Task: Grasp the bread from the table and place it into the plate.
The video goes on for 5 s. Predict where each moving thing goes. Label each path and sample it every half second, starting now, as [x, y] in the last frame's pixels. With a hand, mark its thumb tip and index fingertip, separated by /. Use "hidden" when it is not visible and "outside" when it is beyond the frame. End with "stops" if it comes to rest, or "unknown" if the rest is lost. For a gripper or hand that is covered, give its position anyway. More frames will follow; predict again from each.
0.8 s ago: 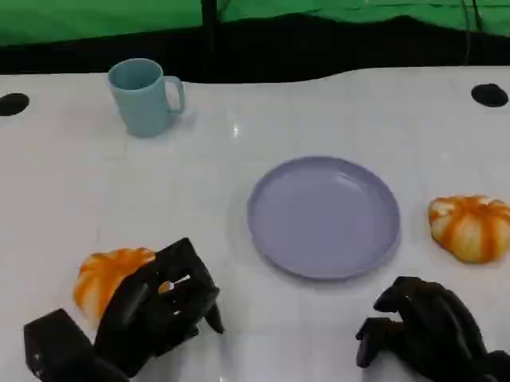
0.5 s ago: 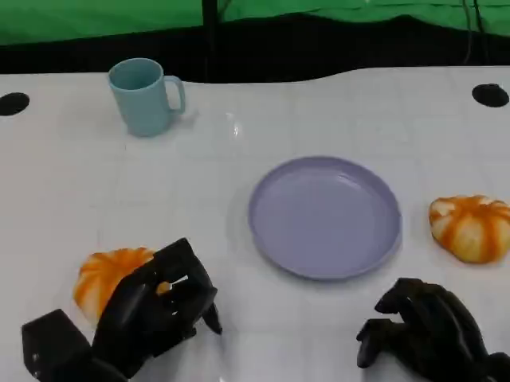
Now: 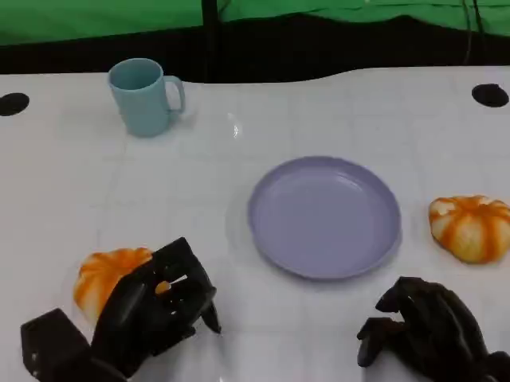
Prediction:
orange striped bread roll: [120, 286] [120, 286] [120, 286] [120, 286] [121, 286] [126, 277] [135, 269] [156, 246] [193, 205] [255, 168] [305, 171]
left black robot hand: [218, 331]/[210, 289] [217, 332]/[216, 291] [187, 324]/[201, 262] [156, 320]/[181, 240] [125, 326]/[149, 249] [124, 314]/[145, 251] [134, 304]/[148, 244] [153, 283]/[163, 225] [186, 247]/[197, 188] [242, 212]/[259, 154] [288, 211]/[309, 157]
right black robot hand: [363, 365]/[378, 307] [363, 365]/[377, 307] [360, 365]/[374, 308] [358, 366]/[371, 309] [358, 369]/[371, 313] stops

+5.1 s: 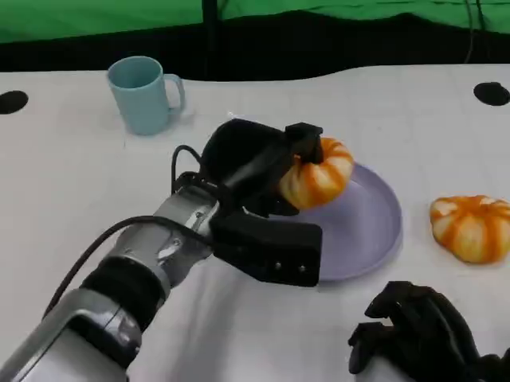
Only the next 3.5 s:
orange striped bread roll: [314, 174] [312, 182] [333, 233] [335, 236] stops
left black robot hand: [296, 212]/[318, 159] [289, 211]/[324, 162] [290, 211]/[327, 154] [282, 223]/[318, 167] [255, 262]/[268, 207] [228, 302]/[218, 248] [212, 325]/[193, 271] [203, 337]/[184, 283]
right black robot hand: [354, 371]/[367, 314] [351, 374]/[364, 317] [346, 378]/[360, 320] [349, 380]/[362, 323] [350, 378]/[364, 320] [352, 375]/[366, 317] [353, 371]/[367, 314] [353, 368]/[367, 312]

